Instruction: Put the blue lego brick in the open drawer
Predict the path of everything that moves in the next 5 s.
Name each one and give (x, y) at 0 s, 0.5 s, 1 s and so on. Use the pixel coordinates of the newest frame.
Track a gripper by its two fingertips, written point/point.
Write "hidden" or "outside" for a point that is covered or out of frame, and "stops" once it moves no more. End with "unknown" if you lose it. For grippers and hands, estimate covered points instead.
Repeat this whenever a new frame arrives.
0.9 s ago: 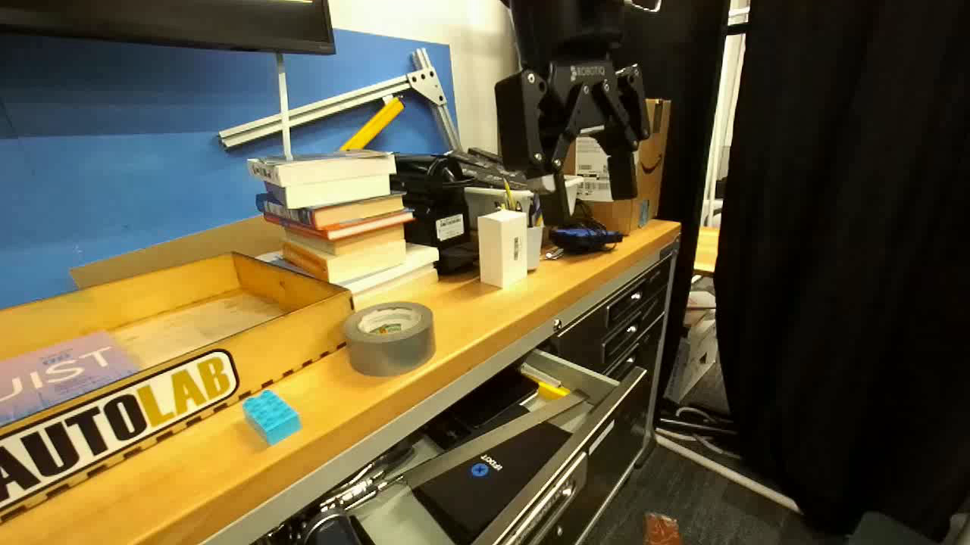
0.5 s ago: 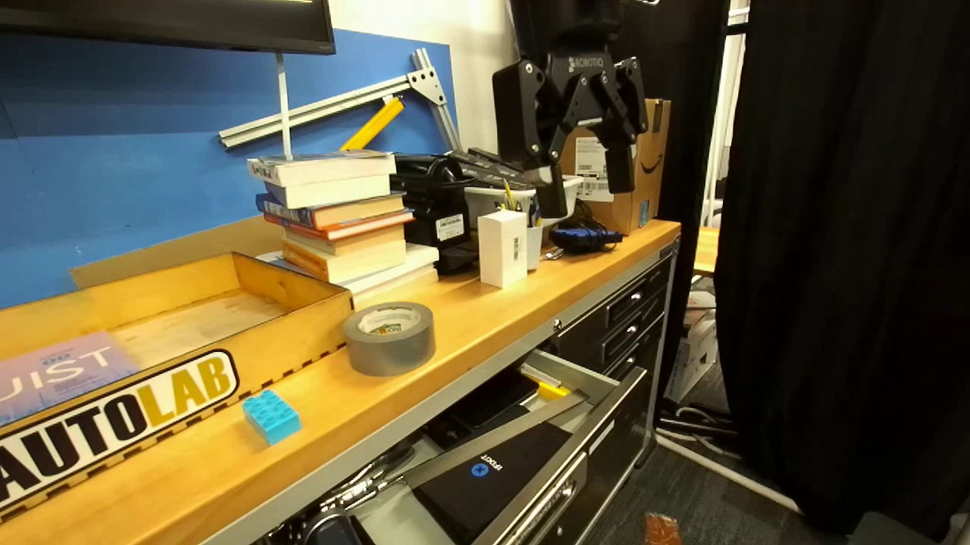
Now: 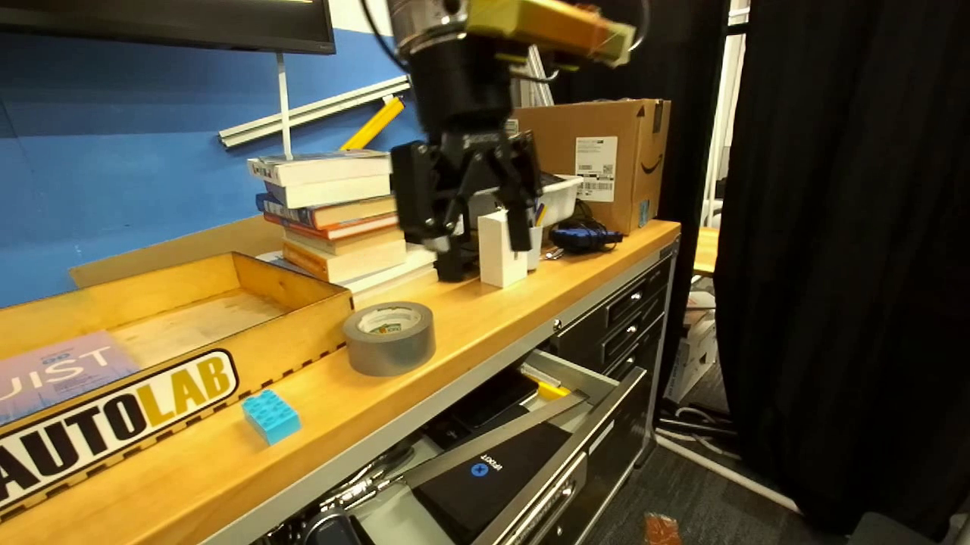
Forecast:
blue lego brick: (271, 416) (273, 410) (275, 404) (277, 398) (277, 398) (284, 396) (300, 410) (413, 409) (478, 444) (494, 465) (486, 460)
gripper: (521, 250)/(460, 279) (349, 376)/(265, 431) (270, 400)/(178, 453) (283, 373)/(199, 418) (304, 373)/(232, 413) (308, 394)/(280, 411) (323, 411)/(293, 429) (428, 409)/(401, 426) (512, 410)/(475, 431) (612, 425)/(562, 464) (628, 464)/(581, 503)

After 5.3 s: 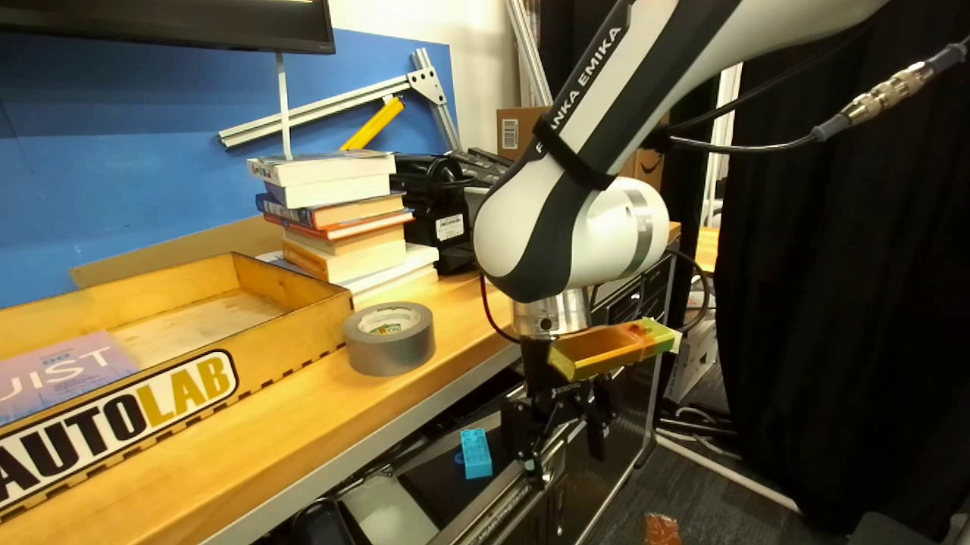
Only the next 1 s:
grey tool drawer with black front: (465, 454) (435, 446) (415, 442)
gripper: (599, 460)/(544, 490) (552, 433)/(492, 446) (538, 420)/(478, 427)

